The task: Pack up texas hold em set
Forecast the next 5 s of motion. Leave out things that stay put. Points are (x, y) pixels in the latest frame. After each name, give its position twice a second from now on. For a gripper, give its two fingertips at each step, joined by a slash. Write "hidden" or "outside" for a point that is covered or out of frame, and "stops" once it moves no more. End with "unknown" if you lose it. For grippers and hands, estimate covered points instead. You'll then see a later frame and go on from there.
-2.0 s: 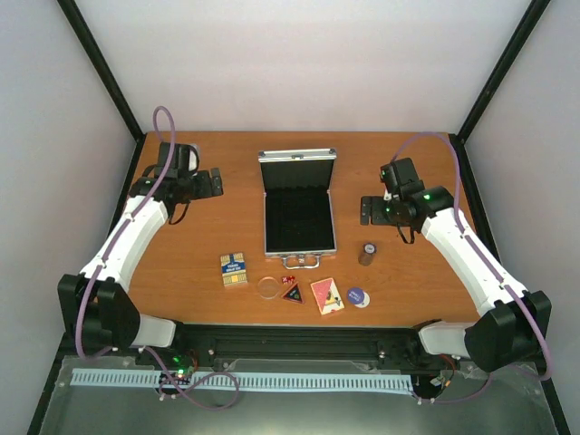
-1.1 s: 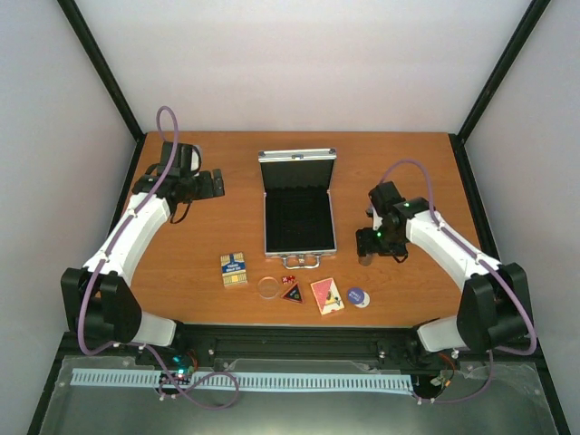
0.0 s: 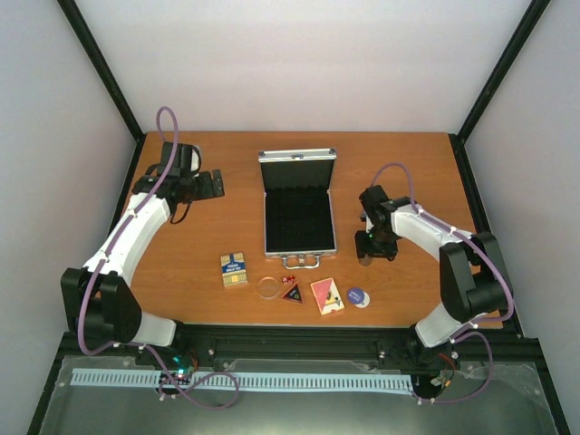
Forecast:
brown poker chip stack: (367, 254) (366, 254) (356, 226) (332, 214) hidden hidden hidden (321, 212) stops
robot's left gripper: (190, 188)/(222, 183) (189, 191)/(221, 186) (188, 194)/(220, 189) (191, 195)/(223, 190) (194, 197)/(225, 191) (195, 203)/(226, 197) (196, 206)/(227, 200) (196, 199)/(227, 194) stops
robot's right gripper: (359, 256)/(376, 256) (359, 255)/(372, 255) (352, 223)/(364, 225) (326, 208)/(339, 209) (318, 208)/(330, 209) (313, 202)/(325, 203) (310, 201)/(333, 204) (303, 194)/(331, 195) (313, 221)/(345, 221) (311, 294)/(343, 282) (316, 303)/(347, 288)

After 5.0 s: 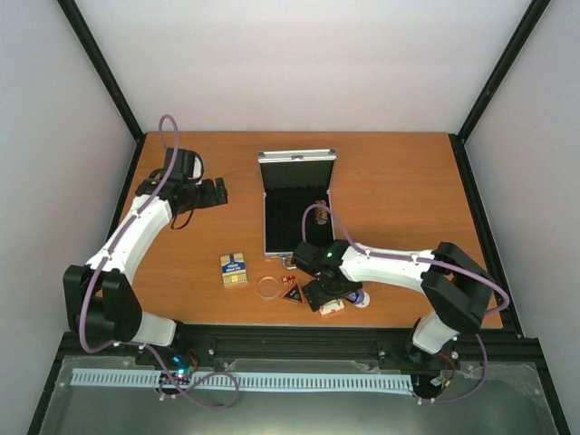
red card deck: (327, 296) (327, 297) (327, 299) (323, 259) (312, 225) (296, 211) (289, 202) (292, 204) (294, 206) stops
robot's right gripper: (315, 303)/(346, 288) (310, 300)/(337, 287) (313, 300)/(334, 291) (306, 246)/(330, 245) (306, 203)/(324, 217) (295, 194)/(307, 212) (290, 186)/(298, 205) (294, 189)/(300, 210) (297, 193)/(302, 213) (300, 197)/(303, 218) (299, 190)/(302, 218)

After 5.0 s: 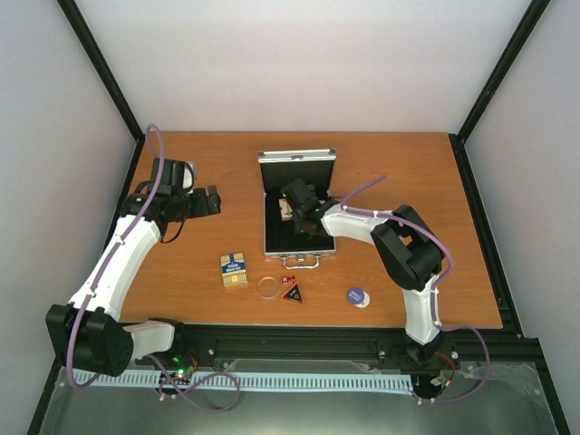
robot's right gripper: (299, 190)/(302, 218) (298, 185)/(307, 215) (294, 201)/(311, 209) (278, 228)/(286, 227) (268, 227)/(295, 215) (278, 215)/(310, 213) (283, 208)/(314, 209) (278, 209)/(309, 208) (277, 205)/(308, 205) (286, 204)/(316, 206) (275, 206)/(306, 203)

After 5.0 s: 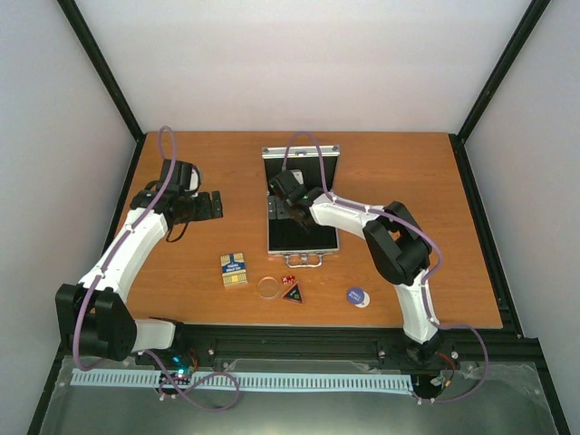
robot's right gripper: (274, 206)/(305, 202) (269, 209)/(299, 206) (271, 208)/(300, 205) (272, 206)/(301, 202) (273, 212)/(301, 209) (280, 212)/(309, 207) (283, 209)/(312, 202) (285, 214)/(313, 205) (291, 197)/(323, 195) (302, 203)/(331, 213) (308, 195)/(337, 205)

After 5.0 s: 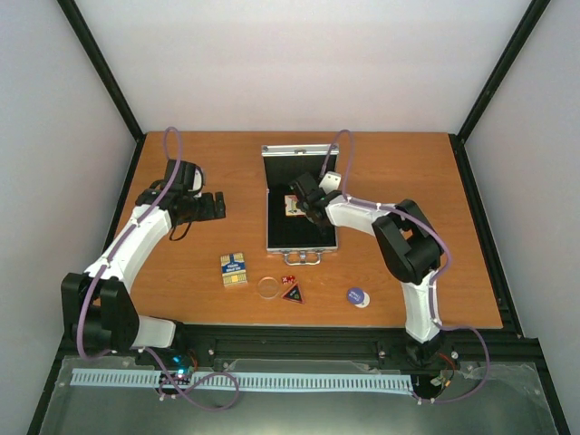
robot's left gripper: (194, 212)/(226, 207) (195, 211)/(227, 206) (195, 211)/(227, 206) (195, 207)/(226, 202) (193, 197)/(225, 192) (178, 165)/(213, 156) (155, 159)/(192, 148) (152, 159)/(190, 149) (154, 163)/(191, 153) (157, 169)/(194, 159) (157, 171)/(194, 162)
robot's right gripper: (309, 196)/(338, 206) (308, 193)/(337, 201) (312, 201)/(341, 209) (311, 202)/(342, 207) (295, 224)/(329, 216) (245, 256)/(276, 239) (221, 277)/(252, 261) (219, 284)/(251, 269) (217, 275)/(248, 262) (221, 279)/(251, 267) (227, 277)/(246, 268)

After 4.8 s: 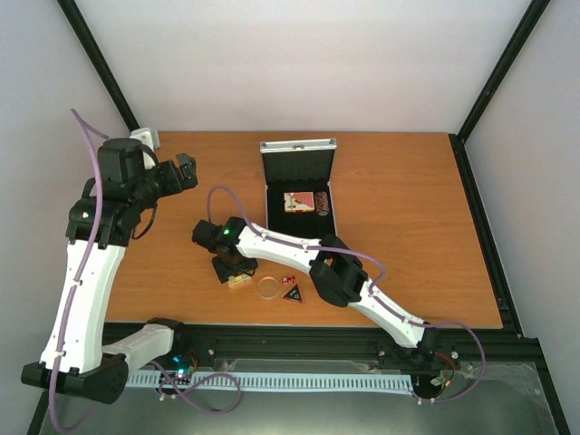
blue and yellow card deck: (235, 271) (236, 259) (289, 215) (296, 212) (299, 217) (300, 224) hidden (300, 225) stops
robot's left gripper: (157, 171)/(195, 161) (156, 171)/(193, 162) (156, 172)/(194, 163) (162, 180)/(199, 173) (164, 183)/(200, 176) (165, 186)/(202, 179) (165, 186)/(202, 179) (165, 186)/(202, 179) (165, 186)/(202, 179) (165, 187)/(202, 180) (165, 191)/(202, 183)
robot's right gripper: (227, 277)/(246, 269) (227, 267)/(248, 258) (275, 214)/(298, 219) (291, 201)/(307, 217) (293, 205)/(304, 224) (292, 214)/(302, 233) (286, 207)/(300, 235) (276, 204)/(296, 231) (277, 220)/(311, 221) (288, 204)/(320, 200) (310, 208)/(341, 207)

